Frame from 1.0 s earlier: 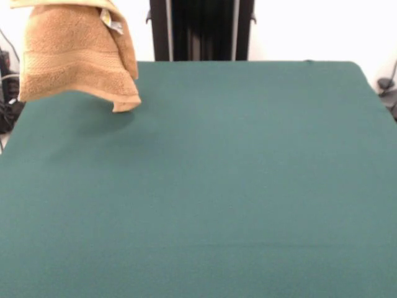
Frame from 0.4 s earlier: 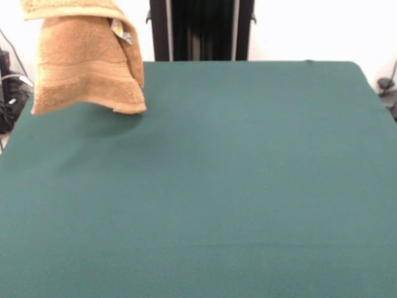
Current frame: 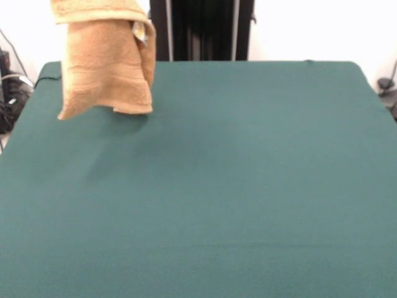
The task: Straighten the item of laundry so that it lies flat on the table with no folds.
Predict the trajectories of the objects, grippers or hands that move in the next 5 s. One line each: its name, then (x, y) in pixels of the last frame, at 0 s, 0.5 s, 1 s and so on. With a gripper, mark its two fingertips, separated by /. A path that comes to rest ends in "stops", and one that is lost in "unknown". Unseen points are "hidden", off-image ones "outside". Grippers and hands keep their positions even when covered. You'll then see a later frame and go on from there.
orange towel: (106, 55) (161, 58) (185, 62) (191, 71) (197, 71) (211, 66) (258, 57) (302, 55) (336, 48) (359, 35) (391, 36)
gripper: outside outside outside (189, 4)/(189, 4) (198, 7)/(198, 7) outside outside outside outside outside outside

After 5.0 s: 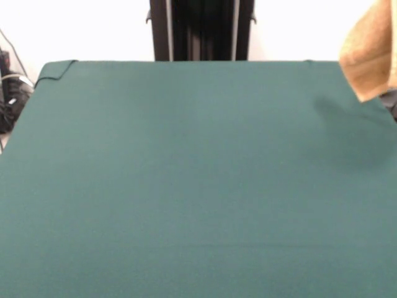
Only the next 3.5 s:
orange towel: (391, 36) (394, 64) (396, 81) (396, 92) hidden hidden hidden (396, 109)

